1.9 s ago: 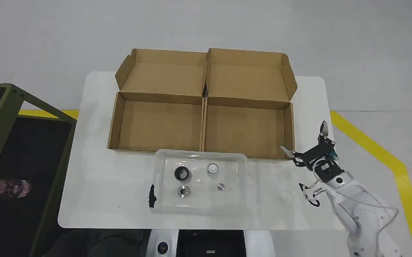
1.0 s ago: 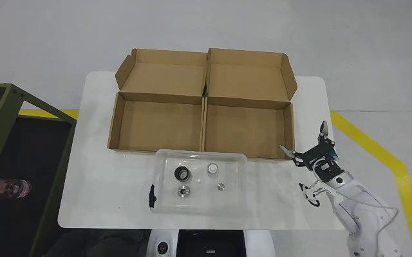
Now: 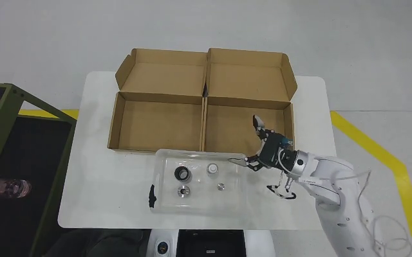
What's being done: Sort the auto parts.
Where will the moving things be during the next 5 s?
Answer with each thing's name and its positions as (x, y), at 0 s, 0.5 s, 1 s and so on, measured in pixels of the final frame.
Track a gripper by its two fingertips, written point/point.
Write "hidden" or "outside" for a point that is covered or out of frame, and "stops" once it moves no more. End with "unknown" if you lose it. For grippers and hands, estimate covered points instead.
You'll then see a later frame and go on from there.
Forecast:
small white bottle: (212, 170) (212, 170) (212, 170) (212, 170) (212, 170) (209, 168) (206, 166) (207, 156) (211, 141) (220, 131) (226, 123)
robot's right gripper: (228, 163)/(249, 119) (209, 186)/(217, 136) (204, 201)/(205, 152) (206, 205)/(206, 159) (208, 200)/(209, 159) (206, 183)/(208, 161) (203, 175)/(204, 163) (194, 164)/(196, 150) (202, 147)/(205, 132) (214, 136)/(218, 123) (222, 126)/(226, 117)

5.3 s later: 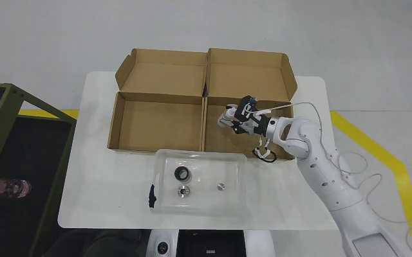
robot's right gripper: (220, 120)/(225, 111) (217, 118)/(221, 110) (214, 122)/(225, 101) (218, 125)/(235, 86) (210, 151)/(224, 105) (208, 187)/(210, 136) (214, 204)/(209, 156) (219, 211)/(211, 167) (223, 209)/(214, 166) (222, 202)/(216, 172) (221, 197)/(217, 178)

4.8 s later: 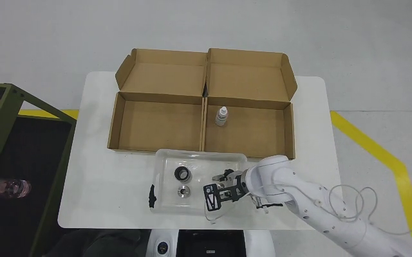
small silver metal fitting: (221, 187) (220, 186) (213, 181) (209, 167) (205, 154) (226, 141) (239, 129) hidden hidden hidden hidden
robot's right gripper: (221, 198)/(217, 177) (220, 193)/(217, 181) (212, 186)/(211, 181) (203, 171)/(202, 165) (206, 158)/(206, 151) (225, 145)/(226, 139) (236, 132)/(237, 126) (238, 128)/(239, 123) (235, 131)/(238, 118) (233, 127)/(238, 106) (224, 152)/(238, 109)

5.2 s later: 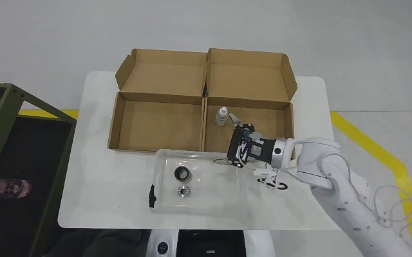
black cylindrical sleeve: (183, 174) (183, 174) (183, 174) (183, 174) (183, 174) (183, 174) (181, 173) (177, 168) (175, 156) (177, 142) (179, 128)
robot's right gripper: (214, 164)/(228, 117) (190, 187)/(197, 137) (176, 199)/(177, 150) (175, 201)/(174, 160) (176, 193)/(177, 161) (179, 184)/(181, 159) (177, 182)/(178, 163) (171, 179)/(172, 161) (172, 167)/(175, 147) (175, 152)/(179, 130) (174, 136)/(179, 117)

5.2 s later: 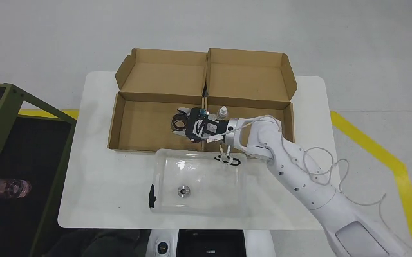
robot's right gripper: (173, 132)/(178, 113) (175, 127)/(180, 111) (177, 123)/(182, 108) (179, 124)/(184, 108) (175, 125)/(184, 96) (161, 134)/(168, 100) (163, 166)/(165, 122) (170, 199)/(167, 157) (178, 207)/(173, 170) (182, 208)/(177, 174) (183, 206)/(178, 179)

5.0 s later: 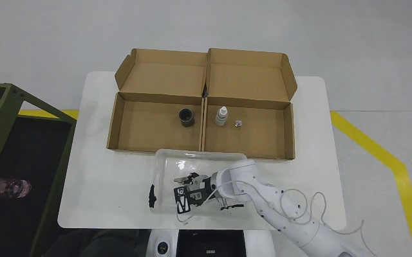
silver metal flanged ring: (183, 191) (183, 190) (180, 178) (173, 164) (174, 150) (176, 140) (177, 131) hidden hidden hidden hidden
robot's right gripper: (183, 206)/(178, 179) (180, 197)/(178, 185) (176, 185)/(175, 172) (169, 173)/(168, 158) (168, 159)/(168, 142) (170, 143)/(173, 128) (171, 138)/(172, 124) (174, 140)/(174, 128) (177, 143)/(176, 132) (179, 144)/(178, 133) (180, 148)/(178, 132)

